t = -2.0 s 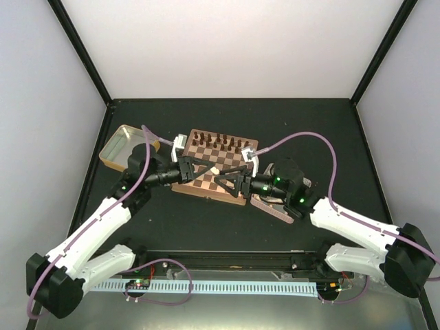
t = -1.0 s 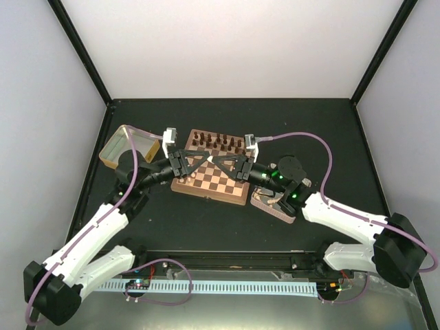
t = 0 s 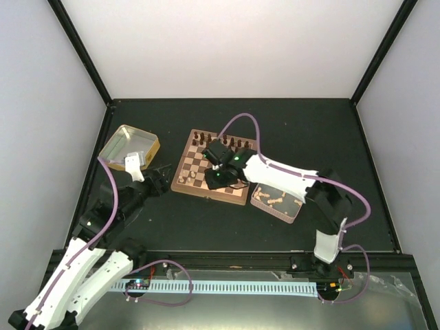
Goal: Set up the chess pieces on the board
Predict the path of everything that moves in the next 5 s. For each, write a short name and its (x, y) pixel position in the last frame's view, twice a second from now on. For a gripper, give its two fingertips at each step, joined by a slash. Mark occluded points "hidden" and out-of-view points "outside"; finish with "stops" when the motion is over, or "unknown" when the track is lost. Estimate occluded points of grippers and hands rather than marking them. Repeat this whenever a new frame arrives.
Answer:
left gripper: (172, 165)/(170, 178) (168, 170)/(166, 182) (168, 170)/(166, 182) (168, 170)/(166, 182) (168, 170)/(166, 182) (169, 170)/(167, 182) (170, 170)/(168, 182) (171, 171)/(169, 183) (172, 171)/(170, 184) (175, 170)/(173, 181) (185, 166)/(184, 171)
right gripper: (207, 175)/(210, 184) (194, 175)/(197, 183) (192, 175)/(196, 183) (191, 175)/(194, 182) (190, 174)/(193, 182) (188, 176)/(192, 184) (192, 179)/(196, 187) (206, 183)/(210, 190) (220, 186)/(224, 192) (235, 183)/(238, 189) (265, 176)/(269, 182)

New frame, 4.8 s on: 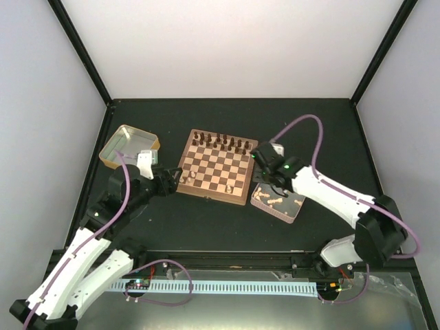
light wooden pawn: hidden hidden hidden hidden (230, 170) (216, 174) (215, 173) (214, 167) (213, 160) (212, 159) hidden
left gripper: (182, 168)/(181, 174) (190, 160)/(190, 164) (192, 160)/(191, 164) (200, 162)/(199, 166) (216, 167)/(214, 171) (218, 167)/(216, 172) (217, 166)/(215, 171) (215, 160)/(213, 165) (213, 154)/(211, 159) (209, 156)/(207, 161) (198, 162)/(196, 167)
right gripper: (256, 175)/(260, 181) (282, 179)/(286, 185) (280, 179)/(284, 185) (265, 176)/(267, 181) (230, 171)/(228, 174) (217, 172)/(215, 177) (218, 170)/(215, 176) (219, 165)/(217, 170) (217, 160)/(216, 163) (218, 161)/(218, 165) (227, 169)/(228, 174)

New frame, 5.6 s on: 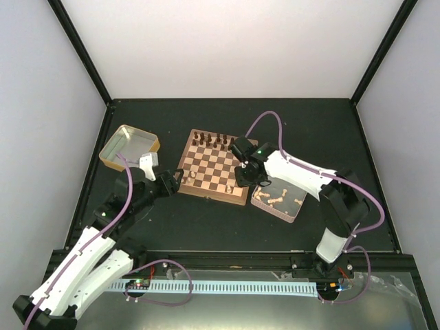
light wooden pawn: (284, 193) (284, 193) (284, 193) (284, 193) hidden hidden hidden hidden (258, 175) (255, 171) hidden
left gripper: (184, 170)/(182, 175) (183, 170)/(181, 176) (182, 171)/(181, 176) (183, 171)/(182, 176) (188, 170)/(187, 175) (193, 168)/(193, 172) (200, 168)/(200, 172) (212, 171)/(211, 175) (241, 178)/(240, 183) (253, 172)/(252, 176) (243, 170)/(241, 178)
right gripper: (238, 179)/(241, 185) (234, 178)/(238, 184) (232, 178)/(236, 183) (240, 176)/(244, 183) (268, 185)/(274, 191) (278, 190)/(284, 194) (276, 184)/(280, 188) (270, 174)/(272, 179) (259, 171)/(260, 177) (255, 167)/(257, 174) (258, 167)/(262, 177)

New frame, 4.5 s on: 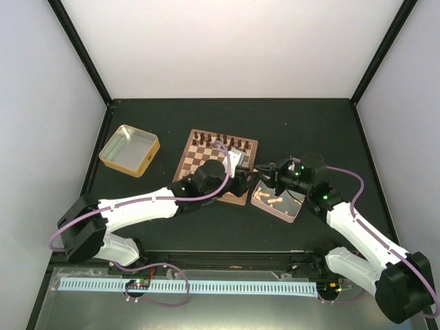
light wooden pawn: (255, 171) hidden hidden hidden hidden hidden hidden hidden hidden (231, 182) (231, 182)
left gripper: (254, 171)/(253, 176) (242, 170)/(240, 178) (230, 169)/(227, 180) (227, 171)/(222, 178) (234, 174)/(227, 178) (234, 178)/(228, 181) (234, 179)/(228, 181) (234, 173)/(227, 177) (232, 166)/(227, 173) (227, 163)/(222, 171) (223, 165)/(219, 173)
right gripper: (255, 166)/(257, 174) (259, 167)/(262, 177) (262, 168)/(267, 180) (270, 173)/(274, 183) (276, 176)/(279, 185) (277, 177)/(279, 187) (278, 177)/(280, 188) (279, 182)/(280, 192) (280, 189)/(279, 197) (277, 193)/(275, 201) (272, 196)/(272, 204)

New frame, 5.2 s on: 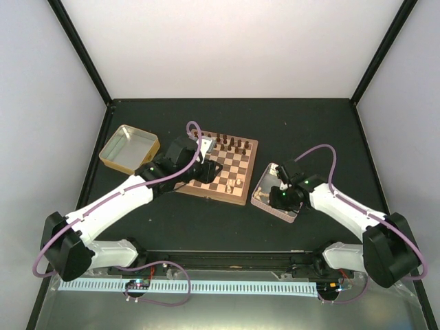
left gripper: (222, 166)/(218, 173) (221, 166)/(217, 173) (221, 166)/(217, 173) (215, 164)/(211, 173) (195, 165)/(192, 177) (182, 165)/(181, 177) (185, 168)/(184, 179) (204, 174)/(202, 182) (224, 179)/(223, 185) stops
right gripper: (271, 197)/(272, 205) (271, 197)/(271, 204) (274, 189)/(273, 197) (269, 178)/(268, 187) (229, 167)/(230, 175) (210, 175)/(213, 182) (209, 176)/(212, 184) (222, 175)/(225, 182) (243, 174)/(245, 181) (257, 176)/(258, 183) (257, 176)/(258, 183)

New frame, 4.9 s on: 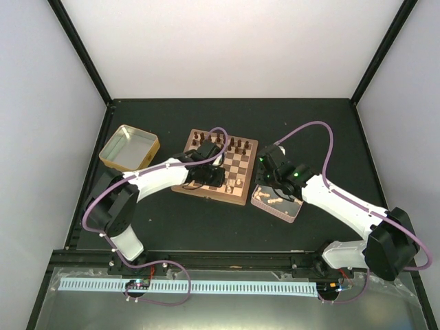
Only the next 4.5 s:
tall light wooden chess piece: (275, 201) (275, 201) (275, 201) (275, 201) (274, 199) (273, 197) (272, 196) (271, 194) (270, 192) (269, 190)
right gripper: (257, 176)/(258, 183) (258, 176)/(259, 184) (258, 177)/(259, 184) (259, 177)/(260, 185) (261, 178)/(262, 186) (262, 179)/(264, 186) (264, 179)/(266, 187) (266, 180)/(268, 188) (268, 181)/(270, 188) (270, 181)/(272, 189)

